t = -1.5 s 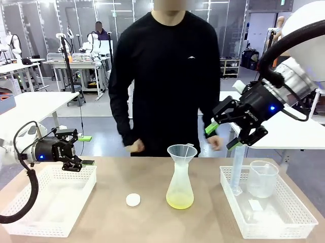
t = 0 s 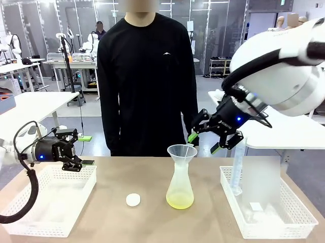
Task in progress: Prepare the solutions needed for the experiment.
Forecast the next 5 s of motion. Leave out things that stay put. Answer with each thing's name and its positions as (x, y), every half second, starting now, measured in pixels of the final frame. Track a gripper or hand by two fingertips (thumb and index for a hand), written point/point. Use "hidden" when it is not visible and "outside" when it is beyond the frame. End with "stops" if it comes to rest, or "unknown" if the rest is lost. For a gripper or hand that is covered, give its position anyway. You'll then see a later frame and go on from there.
clear plastic funnel: (182, 157) (182, 157) (182, 157) (182, 157) (182, 157) (181, 157) (181, 157) (181, 157) (183, 150) (185, 140) (189, 129)
hand on the right: outside (197, 153)/(200, 157) outside outside outside outside outside outside outside (185, 154)/(188, 157) (183, 154)/(187, 157)
robot's right gripper: (210, 152)/(190, 140) (207, 160)/(187, 150) (202, 162)/(182, 152) (197, 160)/(182, 152) (194, 159)/(188, 156) (191, 159)/(190, 158) (191, 159)/(191, 159) (191, 159)/(191, 159) (194, 153)/(193, 153) (194, 144)/(193, 143) (200, 130)/(199, 130)

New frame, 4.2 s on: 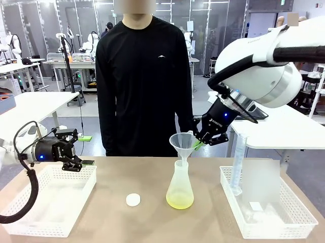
clear plastic funnel: (184, 146) (185, 136) (192, 125) (223, 132) (246, 144) (257, 161) (261, 182) (262, 206) stops
conical flask with yellow liquid: (180, 187) (180, 187) (180, 187) (180, 187) (180, 187) (180, 187) (180, 183) (179, 173) (174, 170) (174, 155) (174, 161)
hand on the left: outside outside outside (135, 137)/(132, 143) (156, 149)/(152, 159) (174, 159)/(174, 173) (177, 158)/(181, 171) (176, 148)/(179, 158) (174, 144)/(177, 155) (173, 134)/(176, 141) (140, 194)/(137, 204)
hand on the right: outside (185, 154)/(188, 157) (182, 154)/(186, 157) (183, 154)/(187, 157) (187, 151)/(189, 154) (190, 147)/(192, 150) (194, 147)/(195, 151) (197, 151)/(199, 154) (192, 140)/(193, 146) (178, 138)/(180, 148) (168, 147)/(179, 153)
robot's right gripper: (195, 149)/(194, 148) (196, 139)/(195, 139) (203, 128)/(203, 127) (234, 133)/(233, 133) (261, 146)/(260, 145) (271, 162)/(270, 162) (277, 179)/(272, 177) (285, 185)/(268, 177) (287, 185)/(266, 175) (290, 185)/(265, 173) (288, 185)/(263, 173)

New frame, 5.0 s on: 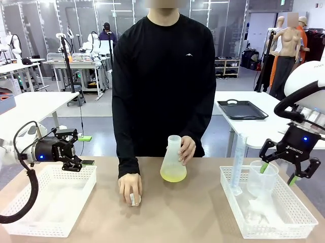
conical flask with yellow liquid: (174, 161) (167, 161) (165, 158) (164, 155) (162, 156) (164, 163) (154, 186) (150, 196) stops
white screw cap: (134, 199) (166, 135) (163, 134) (162, 133) (160, 134) (160, 140) (154, 162) (150, 172) stops
hand on the left: (140, 194)/(137, 204) (166, 129)/(162, 133) (168, 130)/(159, 132) (167, 119)/(162, 128) (161, 130)/(166, 133) (156, 134)/(163, 139) (150, 155)/(156, 160) (147, 156)/(148, 160) (125, 153)/(123, 157) outside outside
hand on the right: (168, 147)/(179, 153) (172, 141)/(172, 153) (169, 138)/(168, 149) (169, 136)/(166, 146) (167, 136)/(164, 147) (168, 138)/(181, 147) (188, 145)/(193, 150) (193, 150)/(195, 153) (186, 149)/(187, 153) (182, 145)/(183, 149) (185, 141)/(185, 145)
robot's left gripper: (91, 140)/(93, 162) (91, 140)/(93, 162) (91, 140)/(93, 162) (91, 140)/(93, 162) (91, 140)/(93, 162) (91, 140)/(93, 162) (91, 140)/(93, 162) (91, 140)/(93, 162) (90, 136)/(93, 153) stops
robot's right gripper: (288, 185)/(263, 173) (265, 176)/(247, 156) (245, 167)/(237, 144) (239, 159)/(236, 136) stops

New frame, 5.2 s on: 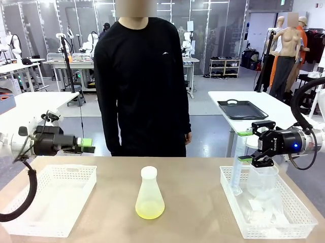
clear plastic funnel: (263, 207) (263, 207) (263, 207) (263, 207) (261, 203) (250, 177) (236, 136) (241, 121) (245, 105) stops
clear graduated cylinder: (238, 165) (238, 165) (238, 165) (238, 165) (237, 162) (227, 144) (218, 112) (224, 102) (229, 92) stops
clear plastic beaker: (262, 179) (262, 179) (262, 179) (262, 179) (260, 176) (249, 157) (236, 122) (238, 111) (241, 99) stops
white perforated plastic basket: (267, 204) (267, 204) (267, 204) (267, 204) (264, 200) (249, 175) (234, 134) (238, 120) (242, 105) stops
hand on the left: outside (175, 143)/(172, 149) (217, 173)/(216, 183) (268, 210)/(272, 225) (279, 217)/(282, 225) (256, 184)/(258, 192) (237, 137)/(235, 145) (243, 121)/(240, 128) (248, 105)/(245, 112) stops
hand on the right: (186, 141)/(185, 144) (192, 137)/(192, 140) (209, 143)/(207, 149) (229, 152)/(223, 161) (235, 154)/(229, 162) (236, 143)/(225, 149) (226, 115)/(221, 121) (230, 105)/(226, 110) (234, 94)/(232, 98) stops
robot's left gripper: (92, 146)/(95, 149) (93, 153)/(95, 153) (102, 156)/(106, 144) (104, 159)/(110, 142) (119, 157)/(125, 139) (136, 155)/(142, 137) (135, 163)/(145, 147) (130, 170)/(142, 154) (134, 179)/(147, 163) (138, 185)/(151, 169) (144, 187)/(157, 172)

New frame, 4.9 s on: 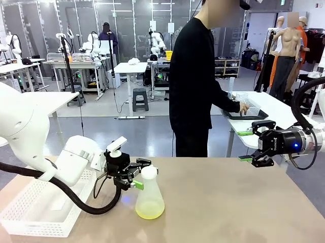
conical flask with yellow liquid: (150, 196) (150, 196) (150, 196) (150, 196) (150, 196) (149, 197) (145, 190) (140, 176) (113, 152) (64, 135) (36, 153)
white screw cap: (149, 172) (149, 172) (149, 172) (149, 173) (149, 173) (148, 173) (145, 164) (141, 149) (112, 125) (58, 107) (26, 125)
hand on the left: (249, 106)/(246, 113) (249, 106)/(246, 113) (253, 107)/(249, 112) (255, 107)/(250, 111) (255, 107)/(252, 111) stops
robot's left gripper: (143, 187)/(156, 171) (146, 188)/(160, 173) (147, 191)/(163, 177) (146, 191)/(163, 178) (153, 189)/(163, 181) (158, 186)/(161, 184) (157, 184)/(161, 182) (151, 165)/(155, 162) (126, 139)/(130, 136) (73, 119)/(77, 116) (45, 134)/(48, 131)

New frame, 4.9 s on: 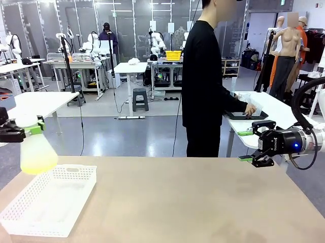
conical flask with yellow liquid: (36, 150) (34, 164) (42, 175) (48, 184) (54, 185) (54, 185) (55, 188) stops
white screw cap: (26, 121) (24, 138) (32, 150) (39, 160) (46, 162) (47, 163) (48, 166) stops
robot's left gripper: (47, 131)/(50, 127) (43, 146)/(46, 143) (50, 158)/(53, 155) (55, 167)/(58, 163) (62, 170)/(64, 166) (63, 171)/(65, 167) (62, 174)/(65, 169) (56, 181)/(64, 169) (50, 183)/(61, 168) stops

